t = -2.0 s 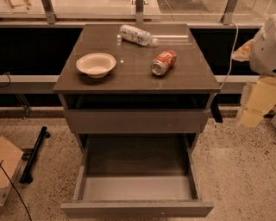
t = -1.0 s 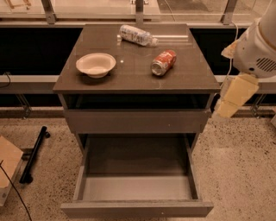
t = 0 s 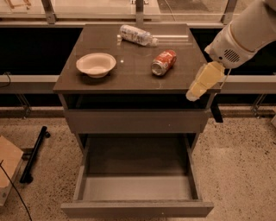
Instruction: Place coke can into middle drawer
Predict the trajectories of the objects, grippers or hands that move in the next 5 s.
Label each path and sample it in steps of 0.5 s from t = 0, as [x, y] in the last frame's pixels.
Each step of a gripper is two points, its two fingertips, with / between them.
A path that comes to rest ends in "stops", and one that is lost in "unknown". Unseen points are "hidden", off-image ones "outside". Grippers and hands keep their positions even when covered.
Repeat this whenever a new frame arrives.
robot gripper: [191, 97]/[206, 50] [179, 95]/[195, 56] [178, 94]/[193, 56] [174, 91]/[192, 54] [169, 87]/[188, 53] [162, 84]/[184, 51] [159, 80]/[181, 48] [155, 77]/[177, 47] [152, 75]/[175, 47] [149, 73]/[172, 48] [148, 72]/[169, 50]

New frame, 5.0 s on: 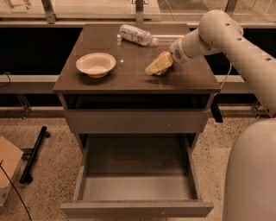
red coke can: [163, 63] [163, 62] [164, 60] [168, 60] [179, 62] [194, 79] [207, 101] [206, 103] [198, 114] [188, 131] [179, 143]
robot gripper: [148, 72]/[169, 50] [149, 70]/[164, 56] [152, 67]/[165, 55] [157, 67]/[170, 55] [168, 71]/[180, 57] [183, 89]/[196, 72] [194, 112]/[209, 92] [194, 113]/[208, 93] [187, 126]/[200, 105] [178, 144]/[189, 122] [171, 156]/[180, 134]

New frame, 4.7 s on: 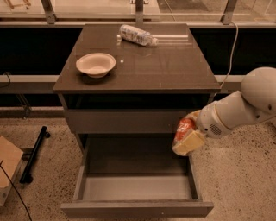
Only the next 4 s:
red coke can: [184, 136] [177, 146] [172, 152] [172, 154] [170, 157] [167, 162] [162, 168] [157, 174] [154, 178]
robot gripper: [176, 150]/[185, 127] [169, 159]/[178, 138] [166, 164]/[173, 145] [165, 165]/[173, 146] [163, 168]/[171, 150] [160, 173]/[168, 155] [157, 179]/[163, 162] [152, 185]/[158, 168] [149, 187]/[155, 172]

